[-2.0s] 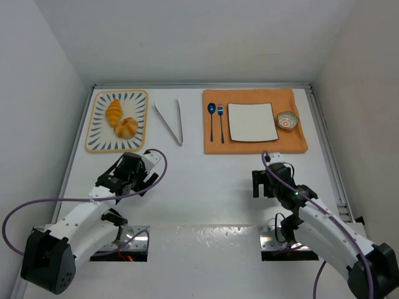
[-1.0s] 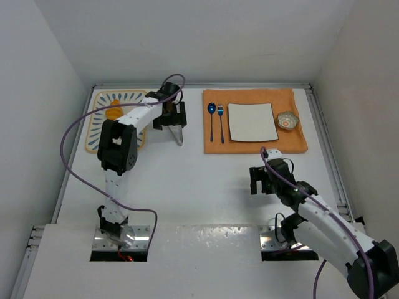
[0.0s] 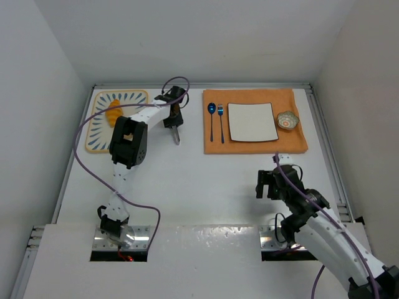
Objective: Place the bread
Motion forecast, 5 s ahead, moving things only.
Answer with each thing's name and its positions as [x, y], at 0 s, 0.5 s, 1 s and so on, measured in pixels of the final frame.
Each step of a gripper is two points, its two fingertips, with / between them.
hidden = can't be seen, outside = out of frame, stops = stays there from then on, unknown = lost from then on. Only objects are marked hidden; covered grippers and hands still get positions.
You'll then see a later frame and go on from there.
metal tongs: [174, 121] [173, 104] [149, 116] [111, 115] [101, 116] [102, 121] [102, 124] [102, 119] [138, 104] [220, 108] [230, 121]
croissant: [114, 112] [114, 112] hidden [114, 112] [114, 112] [114, 112] [113, 111] [116, 106] [158, 88] [246, 101] [251, 118]
robot's left gripper: [171, 127]/[178, 126] [168, 118]/[174, 120] [145, 117]/[153, 120] [91, 114]/[103, 114] [93, 124]/[104, 123] [96, 126]/[106, 125] [102, 133]/[105, 132] [101, 125]/[105, 124] [139, 106]/[143, 107] [218, 114]/[220, 116] [224, 123]/[228, 128]
robot's right gripper: [257, 188]/[278, 188] [258, 189]/[278, 188] [248, 185]/[268, 182] [235, 177]/[253, 171] [235, 177]/[253, 172] [236, 177]/[253, 172] [236, 179]/[254, 174] [235, 179]/[253, 174] [254, 173]/[274, 173] [268, 177]/[289, 182] [270, 181]/[292, 185]

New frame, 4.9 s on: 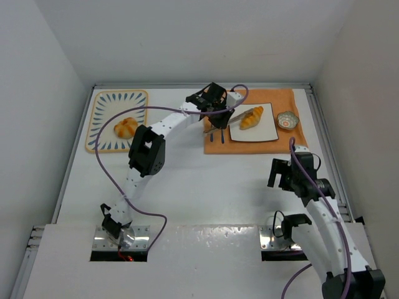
metal tongs: [230, 121] [230, 117] [186, 84] [133, 116] [115, 126] [114, 134] [113, 137] [117, 114] [206, 118] [243, 132] [246, 130]
round bread roll: [126, 128] [126, 128] [126, 128] [126, 128] [126, 128] [126, 128] [126, 126] [134, 99] [233, 114] [265, 129] [267, 130]
robot's left gripper: [224, 125]/[226, 128] [223, 118]/[229, 124] [182, 85]/[190, 89] [111, 127]/[120, 128] [108, 129]/[117, 131] [107, 140]/[116, 142] [113, 145]/[113, 145] [112, 119]/[114, 119] [201, 122]/[202, 123] [242, 135]/[243, 136] [238, 132]/[244, 139]
robot's right gripper: [270, 180]/[292, 184] [268, 184]/[288, 188] [263, 182]/[283, 186] [252, 179]/[270, 181] [250, 176]/[268, 177] [249, 177]/[267, 178] [249, 176]/[267, 177] [251, 174]/[269, 176] [270, 179]/[289, 187] [272, 187]/[292, 195] [272, 190]/[292, 198]

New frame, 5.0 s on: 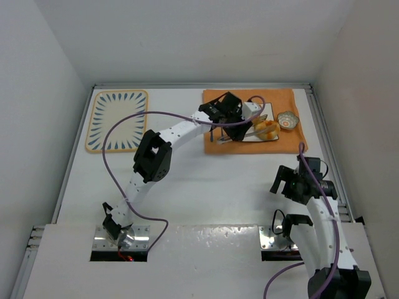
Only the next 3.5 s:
metal tongs: [246, 130] [230, 100] [169, 101] [162, 128] stops
robot's left gripper: [238, 131]/[243, 139] [232, 105]/[239, 112] [163, 104]/[172, 105] [157, 134]/[169, 134] [157, 135]/[176, 136] [83, 107]/[106, 102] [69, 169]/[90, 159] [70, 167]/[91, 158]
robot's right gripper: [272, 190]/[292, 198] [269, 189]/[288, 197] [265, 188]/[283, 196] [265, 187]/[283, 195] [265, 187]/[283, 195] [263, 184]/[282, 193] [263, 179]/[281, 187] [263, 177]/[281, 186]

